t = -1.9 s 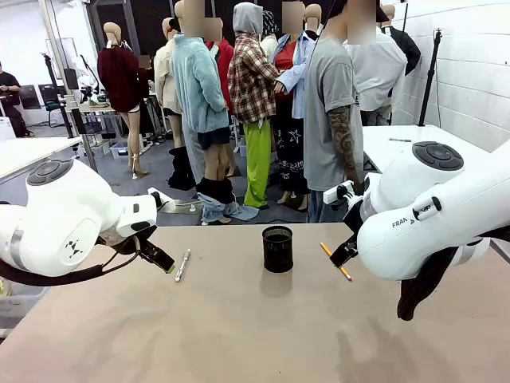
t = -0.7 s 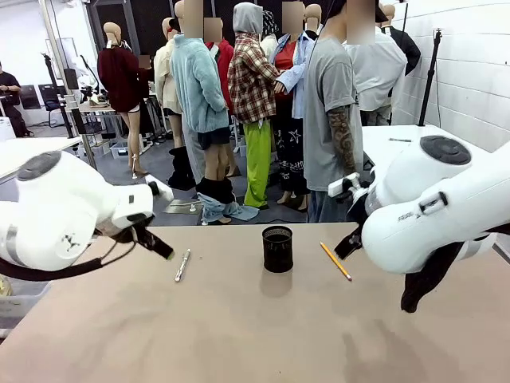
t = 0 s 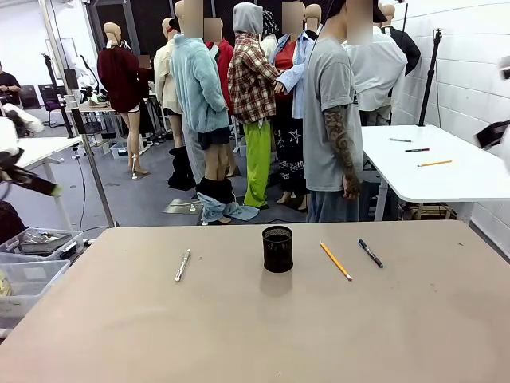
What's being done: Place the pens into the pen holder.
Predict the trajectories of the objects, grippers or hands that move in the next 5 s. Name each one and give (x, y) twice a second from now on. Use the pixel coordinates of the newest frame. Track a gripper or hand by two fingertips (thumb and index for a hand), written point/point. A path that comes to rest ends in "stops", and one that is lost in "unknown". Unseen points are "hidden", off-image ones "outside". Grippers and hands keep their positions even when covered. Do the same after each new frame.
black pen with red cap: (417, 150) (417, 150) (417, 150) hidden hidden hidden hidden hidden (390, 121) stops
yellow pencil: (434, 164) (434, 164) (434, 164) hidden hidden hidden hidden hidden (399, 117) stops
hand on the left: (359, 193)/(355, 199) (379, 152)/(374, 158) (415, 146)/(411, 153) (434, 157)/(439, 162) (432, 158)/(437, 161) (419, 151)/(425, 154) (411, 143)/(415, 147) (402, 129)/(406, 134) (397, 122)/(401, 128) (389, 124)/(393, 129) (389, 121)/(394, 126)
robot's left gripper: (56, 191)/(24, 176) outside outside stops
robot's right gripper: outside/(488, 144) outside (478, 151)/(433, 166) (406, 216)/(375, 229) (405, 215)/(374, 227) (389, 222)/(364, 232) (386, 233)/(364, 238) (376, 245)/(356, 254) (377, 248)/(357, 258) (373, 251)/(362, 257) (369, 252)/(367, 254)

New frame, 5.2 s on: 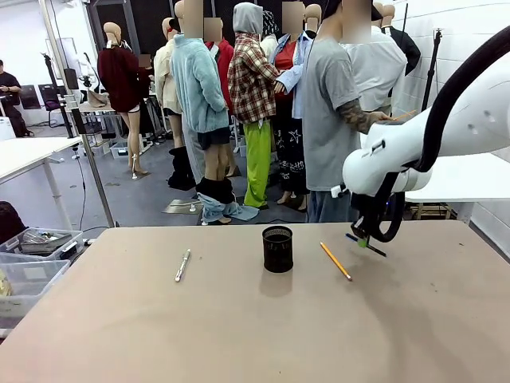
black pen with blue cap: (366, 245) (330, 204) (280, 190) (271, 203) (270, 215) (273, 230) (275, 244) stops
hand on the left: (390, 118)/(395, 123) outside outside (414, 130)/(415, 139) outside outside outside outside outside outside outside
robot's right gripper: (364, 245)/(362, 247) (324, 201)/(323, 203) (279, 189)/(279, 190) (268, 203)/(268, 205) (268, 214)/(268, 216) (269, 218)/(269, 220) (284, 218)/(284, 225) (335, 207)/(328, 215) (345, 229)/(334, 234) (335, 242)/(321, 247) (343, 247)/(328, 253)

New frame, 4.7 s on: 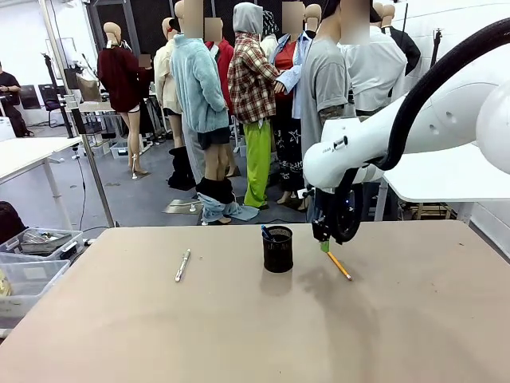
yellow pencil: (335, 261) (335, 261) (336, 261) (336, 261) (336, 261) (327, 236) (302, 190) (282, 190) (276, 198) (274, 206) (272, 214)
robot's right gripper: (338, 244)/(324, 250) (344, 251)/(330, 257) (343, 256)/(328, 263) (337, 259)/(332, 261) (335, 260)/(333, 261) (328, 242)/(326, 243) (303, 191)/(302, 191) (280, 188)/(279, 189) (267, 207)/(267, 208) (268, 206)/(268, 207) (269, 211)/(269, 212)

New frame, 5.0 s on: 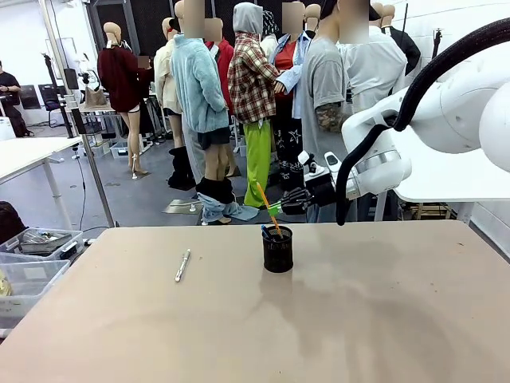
yellow pencil: (272, 214) (271, 225) (270, 236) stops
grey and black pen: hidden hidden (387, 128) (363, 137) hidden hidden hidden hidden hidden hidden hidden
black pen with red cap: hidden hidden (391, 126) (368, 134) (339, 138) (335, 130) (300, 129) (261, 135) (229, 140) (231, 144) (239, 146)
yellow pencil: hidden hidden (399, 123) (373, 131) (343, 133) (334, 125) (296, 125) (257, 131) (226, 136) (227, 139) (235, 141)
hand on the left: outside outside (373, 128)/(373, 136) (355, 135)/(355, 142) (345, 137)/(351, 144) (335, 124)/(344, 131) (300, 124)/(309, 132) (261, 129)/(275, 136) (229, 134)/(246, 140) (229, 139)/(247, 143) (238, 140)/(252, 147)
hand on the right: outside outside (393, 124)/(390, 132) (370, 127)/(367, 140) (345, 130)/(332, 143) (346, 131)/(331, 144) (344, 154)/(326, 173) (292, 162)/(283, 177) (246, 170)/(247, 180) (248, 171)/(249, 181) (262, 171)/(262, 181)
robot's left gripper: outside outside outside outside (8, 186)/outside (132, 187)/(105, 177) (144, 188)/(117, 179) (166, 224)/(140, 218) (185, 251)/(159, 244) (192, 267)/(166, 261) (194, 270)/(169, 265)
robot's right gripper: (269, 211)/(269, 212) (292, 205)/(290, 213) (391, 198)/(382, 207) outside outside stops

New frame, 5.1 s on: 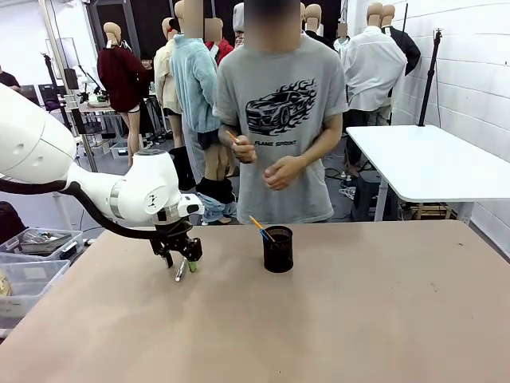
white pen: (182, 265) (182, 265) (184, 264) (201, 242) (214, 208) (84, 153) (62, 148) (133, 158) (204, 168) (246, 180) (270, 191)
grey and black pen: hidden hidden hidden (243, 146) (258, 173) (269, 210) (274, 231) (275, 235) (275, 239) stops
black pen with red cap: (241, 146) (270, 151) (256, 147) (244, 143) (255, 166) (268, 207) (272, 231) (272, 234) (272, 237) stops
yellow pencil: (237, 141) (269, 149) (255, 145) (252, 143) (270, 182) (273, 219) (273, 236) stops
hand on the left: (240, 140)/(253, 148) (269, 147)/(280, 152) (253, 143)/(264, 150) (245, 142)/(252, 151) (264, 169)/(262, 183) (275, 201)/(270, 217) (267, 215)/(263, 230) (245, 212)/(242, 226) (222, 210)/(221, 222) (214, 209)/(213, 220) (215, 208)/(214, 219)
hand on the right: (265, 172)/(265, 181) (295, 176)/(294, 185) (298, 174)/(296, 184) (290, 173)/(286, 183) (289, 175)/(284, 184) (299, 178)/(291, 187) (302, 184)/(294, 193) (306, 198)/(304, 207) (311, 212)/(314, 222) (313, 218)/(318, 227) (312, 217)/(317, 227)
robot's left gripper: (193, 270)/(171, 265) (189, 267)/(179, 265) (187, 266)/(184, 265) (203, 236)/(200, 235) (215, 211)/(214, 211) (103, 137)/(103, 137) (51, 140)/(52, 140) (162, 151)/(163, 151) (238, 178)/(237, 178) (240, 178)/(240, 178) (272, 195)/(272, 194)

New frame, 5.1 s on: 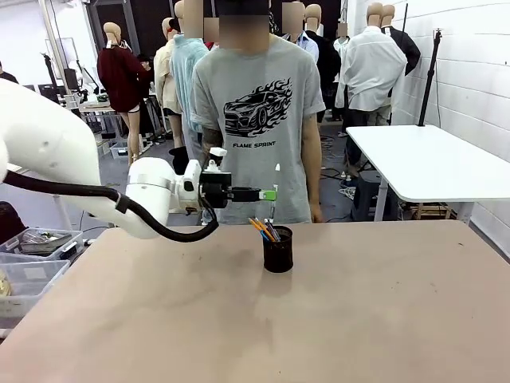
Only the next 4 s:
white pen: (274, 194) (286, 205) (287, 215) (288, 221) (284, 242) stops
hand on the left: (215, 207)/(214, 219) (217, 209)/(215, 220) (223, 210)/(221, 221) (229, 211)/(227, 222) stops
hand on the right: (312, 217)/(317, 227) (320, 216)/(324, 227) (326, 218)/(331, 227) stops
robot's left gripper: (276, 197)/(277, 196) (288, 209)/(288, 208) (289, 217)/(290, 215) (291, 217)/(291, 215) (287, 213)/(287, 206) (247, 178)/(245, 171) (145, 186)/(135, 181) (50, 217)/(34, 212) (33, 220)/(15, 216)

